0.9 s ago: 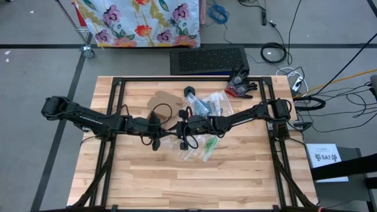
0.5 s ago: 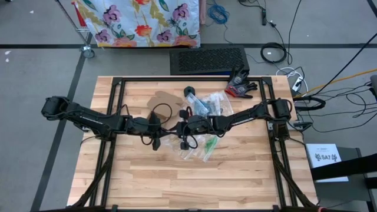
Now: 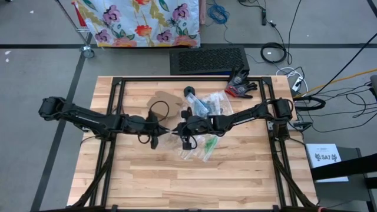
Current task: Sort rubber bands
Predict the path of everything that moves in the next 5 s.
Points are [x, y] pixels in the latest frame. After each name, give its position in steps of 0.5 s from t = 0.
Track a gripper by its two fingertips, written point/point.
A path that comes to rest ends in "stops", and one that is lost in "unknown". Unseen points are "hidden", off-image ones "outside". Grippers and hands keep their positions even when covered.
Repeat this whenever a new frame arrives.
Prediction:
clear zip bag with tan rubber band: [171, 139] [165, 133] [170, 132] [174, 131] [182, 128] [191, 118] stops
robot's left gripper: [170, 131]/[170, 131] [166, 125]/[166, 125] [164, 123]/[164, 123] [165, 124]/[165, 124] [177, 123]/[177, 123] [191, 107]/[192, 108] [190, 105]/[192, 109] [181, 116]/[181, 122] [160, 123]/[159, 128] [157, 122]/[156, 128] [155, 124]/[154, 130]
robot's right gripper: [172, 132]/[172, 131] [178, 132]/[178, 130] [180, 131]/[180, 130] [196, 131]/[196, 125] [215, 132]/[216, 128] [217, 133]/[218, 129] [216, 134]/[218, 130] [220, 132]/[221, 128] [230, 129]/[230, 125] [232, 125]/[233, 122] [233, 123]/[234, 119]

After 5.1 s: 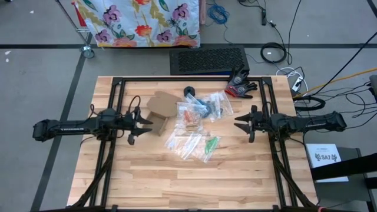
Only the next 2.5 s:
robot's right gripper: [234, 123]/[234, 119] [237, 127]/[238, 123] [237, 128]/[236, 124] stops

